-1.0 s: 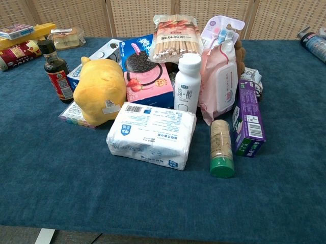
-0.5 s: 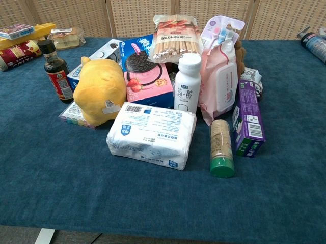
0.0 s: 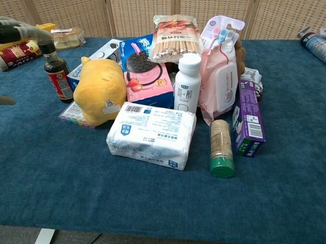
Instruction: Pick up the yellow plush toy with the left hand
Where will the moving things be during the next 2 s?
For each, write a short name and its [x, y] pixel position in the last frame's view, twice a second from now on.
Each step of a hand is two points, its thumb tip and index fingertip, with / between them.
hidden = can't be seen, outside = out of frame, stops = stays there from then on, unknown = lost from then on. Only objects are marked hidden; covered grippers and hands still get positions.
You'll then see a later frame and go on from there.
yellow plush toy: [100, 91] [100, 91] [100, 93] [109, 67] [108, 13]
left robot hand: [15, 102]/[52, 39] [70, 104]/[111, 52] [80, 106]/[114, 69] [90, 81]/[121, 41] outside

